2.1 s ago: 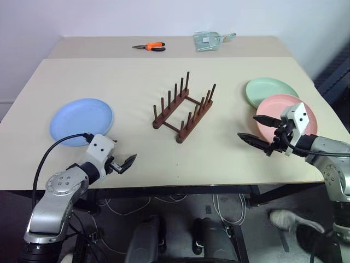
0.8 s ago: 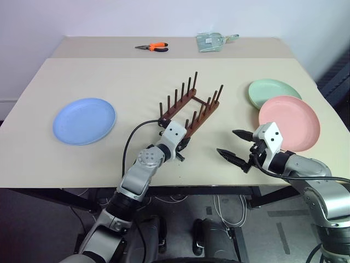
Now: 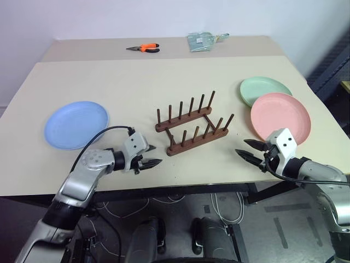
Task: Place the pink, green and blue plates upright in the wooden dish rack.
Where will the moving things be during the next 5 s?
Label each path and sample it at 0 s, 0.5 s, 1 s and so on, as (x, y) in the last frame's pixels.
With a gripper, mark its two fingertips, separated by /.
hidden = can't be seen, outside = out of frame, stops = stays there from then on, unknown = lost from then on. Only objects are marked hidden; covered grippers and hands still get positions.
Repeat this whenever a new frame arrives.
wooden dish rack: (192, 127) (192, 122) (191, 116) (191, 110) (192, 110) (191, 110) (196, 110) (196, 110) (189, 110) stops
pink plate: (281, 119) (282, 119) (282, 119) (282, 119) (283, 107) (269, 60) (231, 63) (229, 89) (219, 88) stops
green plate: (266, 95) (267, 95) (267, 95) (267, 95) (269, 95) (268, 95) (274, 97) (275, 97) (265, 93) (269, 92) (302, 54)
blue plate: (77, 125) (78, 124) (78, 124) (78, 124) (79, 124) (78, 125) (83, 122) (84, 122) (75, 126) stops
left gripper: (156, 147)/(162, 160) (161, 152)/(164, 158) (165, 149)/(169, 154) (170, 145)/(173, 150) (171, 144)/(175, 149) (170, 143)/(174, 147) (170, 145)/(174, 150) (171, 145)/(174, 150) (173, 144)/(177, 149) (172, 145)/(176, 150) (168, 148)/(172, 153)
right gripper: (243, 140)/(235, 149) (247, 141)/(241, 146) (256, 135)/(246, 143) (266, 130)/(252, 139) (270, 121)/(263, 125) (270, 72)/(260, 75) (241, 51)/(236, 52) (252, 55)/(240, 58) (269, 106)/(254, 116) (261, 104)/(258, 108) (283, 70)/(279, 72)

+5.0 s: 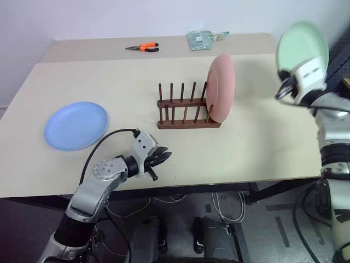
pink plate: (220, 88) (222, 89) (222, 89) (222, 89) (222, 88) (227, 89) (222, 88) (222, 88) (220, 88) (217, 87) (221, 86)
green plate: (302, 54) (221, 26) (195, 67) (196, 88) (196, 88) (200, 89) (196, 88) (196, 88) (194, 88) (192, 88) (195, 87)
blue plate: (76, 126) (78, 124) (78, 124) (78, 124) (77, 124) (86, 114) (109, 84) (125, 74) (142, 37) (162, 62) (168, 77)
left gripper: (168, 148)/(172, 153) (165, 143)/(169, 148) (164, 144)/(169, 151) (139, 134)/(155, 143) (54, 106)/(76, 97) (61, 129)/(65, 126) (67, 88)/(73, 83) (53, 67)/(72, 54) (23, 97)/(39, 89) (118, 125)/(134, 133) (124, 129)/(141, 138)
right gripper: (283, 70)/(279, 72) (239, 9)/(236, 9) (200, 49)/(197, 50) (200, 53)/(191, 61) (210, 35)/(187, 70) (160, 87)/(151, 124) (143, 100)/(141, 130) (132, 102)/(133, 112) (144, 56)/(134, 60) (158, 52)/(155, 52) (162, 58)/(158, 58)

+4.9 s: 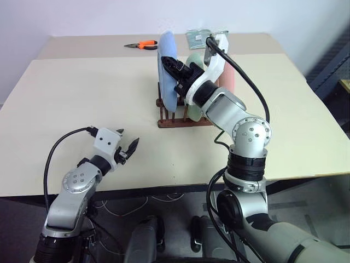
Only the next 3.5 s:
pink plate: (220, 86) (223, 85) stops
blue plate: (167, 71) (171, 91) (175, 97) (176, 98) (177, 96) (175, 90) (174, 88) (172, 88)
left gripper: (124, 129)/(139, 138) (119, 128)/(141, 140) (128, 130)/(150, 142) (165, 131)/(184, 147) (172, 126)/(191, 139) (165, 115)/(185, 125) (155, 116)/(175, 127) (141, 125)/(161, 138)
right gripper: (165, 57)/(161, 58) (189, 60)/(179, 69) (223, 71)/(209, 94) (187, 96)/(179, 120) (185, 94)/(175, 118) (195, 84)/(182, 109) (218, 94)/(207, 118) (245, 111)/(235, 134)

